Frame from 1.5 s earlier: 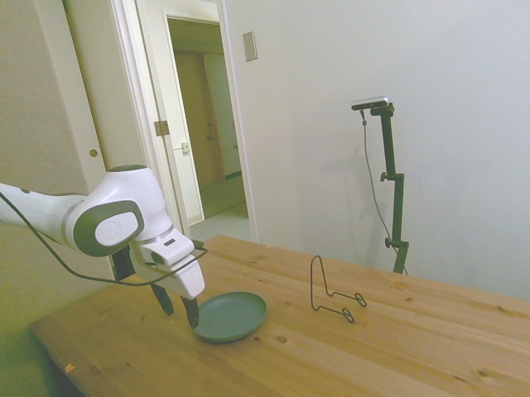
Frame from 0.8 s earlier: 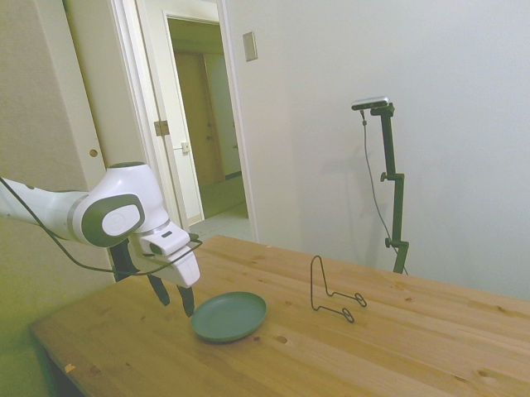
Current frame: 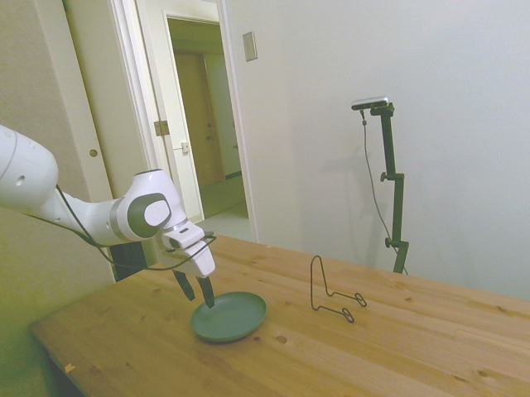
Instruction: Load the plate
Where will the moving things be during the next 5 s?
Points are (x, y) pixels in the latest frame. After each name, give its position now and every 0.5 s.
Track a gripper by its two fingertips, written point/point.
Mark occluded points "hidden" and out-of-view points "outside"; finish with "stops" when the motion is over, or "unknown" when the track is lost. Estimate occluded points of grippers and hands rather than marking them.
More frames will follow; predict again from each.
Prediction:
green plate: (229, 317) (229, 317) (229, 317) (229, 317) (229, 317) (229, 317) (227, 316) (227, 318) (226, 316) (212, 302) (216, 280)
gripper: (210, 301)/(193, 295) (208, 305)/(191, 299) (208, 305)/(191, 299) (213, 307)/(197, 302) (214, 307)/(199, 301) (212, 307)/(201, 302) (211, 307)/(205, 305) (209, 303)/(209, 303) (204, 295)/(204, 295) (188, 273)/(188, 273) (190, 247)/(190, 247)

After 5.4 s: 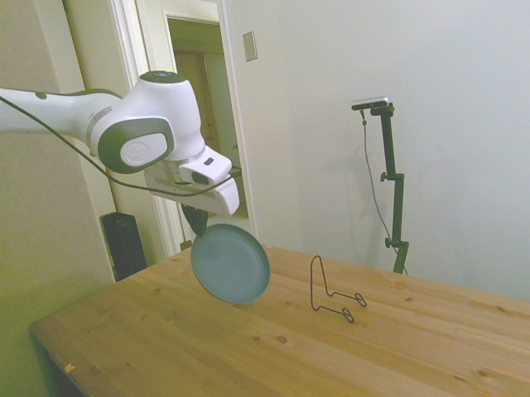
green plate: (230, 264) (250, 256) (275, 244) (295, 236) (307, 234) (316, 232) (317, 234) (319, 236) (322, 242) (325, 249) (324, 260)
gripper: (202, 232)/(202, 232) (220, 228)/(220, 228) (242, 207)/(242, 207) (264, 197)/(264, 197) (280, 196)/(280, 196) (291, 195)/(291, 195) (295, 200)/(295, 200) (296, 203)/(296, 203) (300, 209)/(300, 209) (305, 217)/(305, 217) (304, 229)/(304, 229)

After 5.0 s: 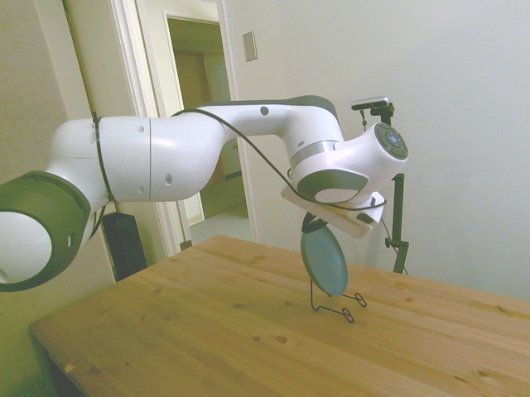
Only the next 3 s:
green plate: (324, 260) (324, 265) (323, 268) (325, 275) (327, 275) stops
gripper: (304, 229)/(304, 229) (303, 236)/(303, 236) (303, 238)/(303, 238) (308, 244)/(308, 244) (308, 245)/(308, 245) (312, 243)/(304, 239) (310, 231)/(288, 223)

